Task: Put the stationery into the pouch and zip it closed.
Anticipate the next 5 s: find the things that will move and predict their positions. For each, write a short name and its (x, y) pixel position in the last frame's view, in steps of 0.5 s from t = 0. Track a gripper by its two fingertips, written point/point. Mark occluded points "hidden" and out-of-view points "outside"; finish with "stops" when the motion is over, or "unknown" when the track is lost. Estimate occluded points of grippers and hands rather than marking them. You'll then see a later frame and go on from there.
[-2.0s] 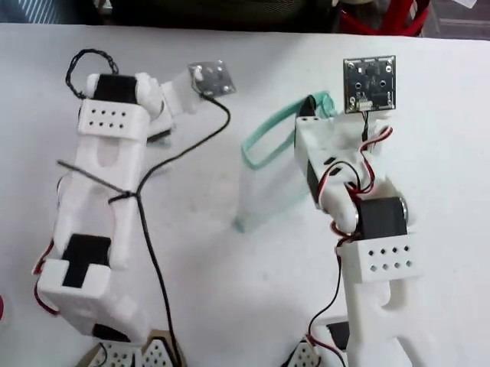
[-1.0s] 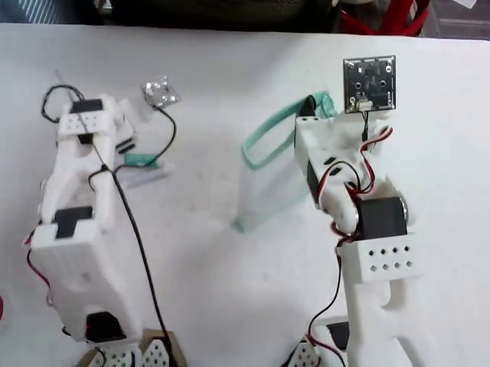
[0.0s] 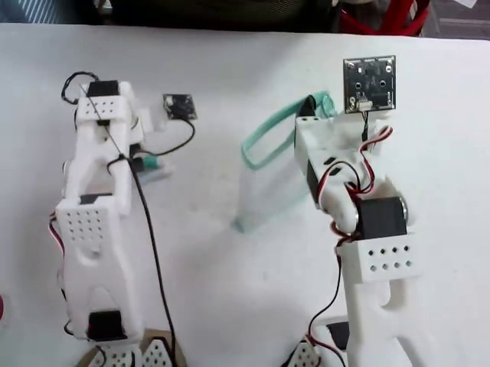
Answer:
green and white glue stick: (145, 162) (145, 158) (147, 131) (146, 111) (142, 107) (210, 120) (271, 108) (275, 104) (275, 134) (276, 172) (276, 194)
left gripper: (133, 154)/(136, 168) (132, 152)/(134, 167) (131, 129)/(137, 143) (130, 112)/(144, 124) (127, 107)/(153, 118) (196, 118)/(226, 132) (260, 109)/(286, 124) (264, 106)/(290, 118) (224, 116)/(249, 134) (175, 130)/(199, 155) (141, 143)/(161, 173)

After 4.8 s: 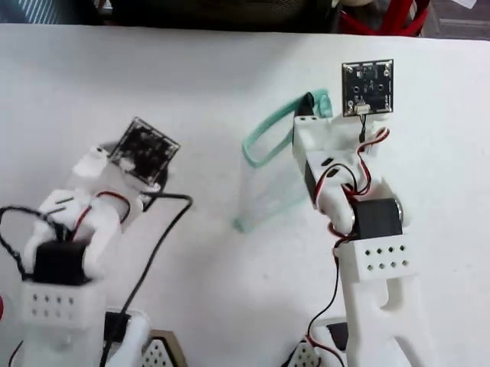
pale lavender pen: (126, 184) (126, 184) (126, 184) (124, 179) (120, 163) hidden (156, 112) (224, 85) (245, 80) (250, 82) (256, 85)
left gripper: (145, 138)/(168, 168) (134, 151)/(150, 179) (123, 164)/(132, 190) (121, 172)/(126, 187) (116, 159)/(119, 171) (121, 150)/(126, 162) (145, 119)/(161, 129) (217, 91)/(243, 101) (238, 87)/(265, 96) (243, 88)/(269, 97) (249, 90)/(276, 98)

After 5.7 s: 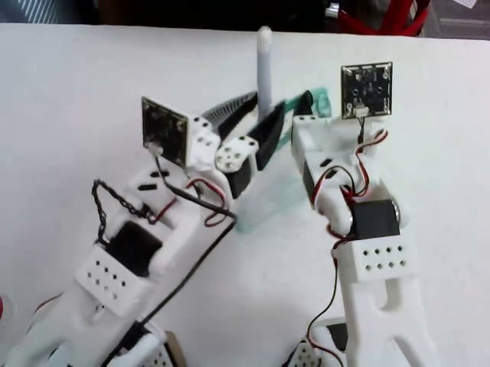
clear pouch with teal zipper: (280, 161) (280, 162) (280, 163) (280, 163) (280, 162) (278, 159) (277, 155) (276, 165) (276, 176) stops
left gripper: (258, 92)/(285, 100) (238, 140)/(270, 159) (230, 166)/(263, 190) (242, 159)/(274, 178) (248, 151)/(281, 166) (249, 151)/(276, 161) (250, 151)/(272, 156) (247, 169)/(264, 183) (244, 188)/(258, 211) stops
right gripper: (308, 90)/(321, 96) (308, 90)/(321, 96) (308, 90)/(321, 96) (309, 90)/(322, 96) (313, 92)/(329, 99) (333, 107)/(364, 113) (353, 122)/(399, 128) (347, 140)/(401, 139) (323, 161)/(377, 152) (307, 170)/(355, 160) (307, 165)/(338, 151)

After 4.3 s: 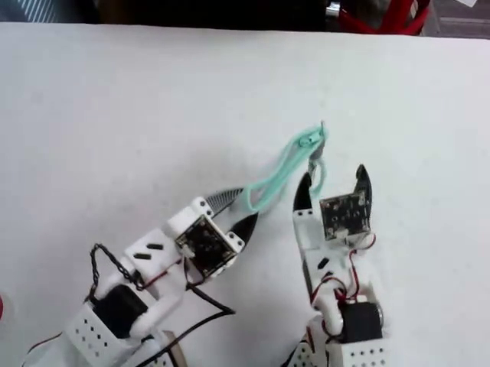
clear pouch with teal zipper: (276, 177) (277, 178) (277, 179) (277, 179) (277, 178) (282, 177) (281, 177) (263, 162) stops
left gripper: (244, 188)/(259, 212) (246, 189)/(259, 213) (248, 191)/(260, 215) (248, 188)/(269, 211) (247, 185)/(278, 206) (248, 186)/(277, 203) (250, 188)/(275, 202) (231, 174)/(255, 185) (232, 174)/(253, 190) stops
right gripper: (308, 172)/(361, 164) (307, 167)/(345, 155) (306, 162)/(329, 146) (314, 154)/(336, 145) (326, 144)/(349, 143) (343, 132)/(362, 130) (336, 134)/(354, 134) (312, 139)/(330, 136) (270, 181)/(286, 175) (254, 208)/(269, 200) (258, 221)/(276, 213)

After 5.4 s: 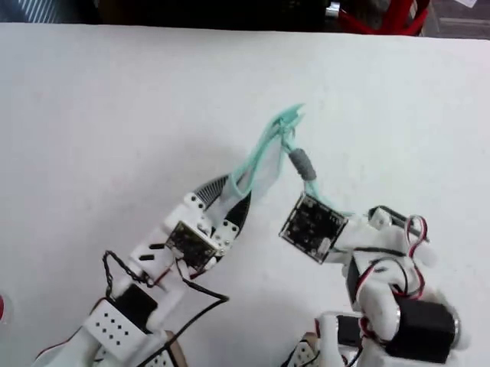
left gripper: (230, 174)/(252, 190) (230, 175)/(252, 191) (230, 175)/(251, 191) (230, 175)/(251, 191) (230, 175)/(251, 190) (230, 176)/(251, 191) (231, 176)/(252, 192) (231, 177)/(252, 194) (233, 178)/(254, 196) stops
right gripper: (337, 223)/(367, 212) (343, 232)/(402, 187) (316, 178)/(378, 161) (275, 157)/(327, 145) (273, 147)/(321, 136) (276, 145)/(315, 138) (279, 146)/(309, 142) (283, 147)/(304, 147) (305, 157)/(324, 159) (300, 173)/(319, 173) (272, 193)/(294, 187)

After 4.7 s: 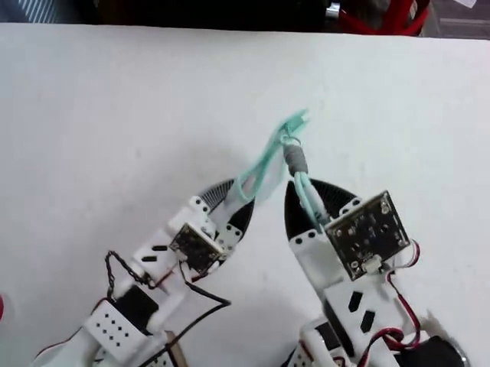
clear pouch with teal zipper: (262, 166) (263, 168) (259, 152) (254, 137) (249, 121) (248, 130) (247, 139) (246, 147) (246, 146) (250, 149) (258, 157)
left gripper: (235, 179)/(255, 197) (238, 178)/(256, 200) (233, 163)/(252, 179) (228, 147)/(248, 158) (223, 131)/(244, 137) (223, 142)/(244, 149) (222, 153)/(244, 161) (222, 162)/(244, 171) (222, 162)/(244, 170) (225, 164)/(248, 174) (232, 166)/(251, 180)
right gripper: (290, 180)/(309, 178) (260, 202)/(285, 193) (264, 182)/(290, 169) (269, 162)/(295, 146) (273, 141)/(300, 122) (269, 141)/(299, 123) (265, 140)/(297, 124) (261, 137)/(294, 123) (260, 129)/(283, 118) (264, 131)/(283, 125) (257, 173)/(275, 162)

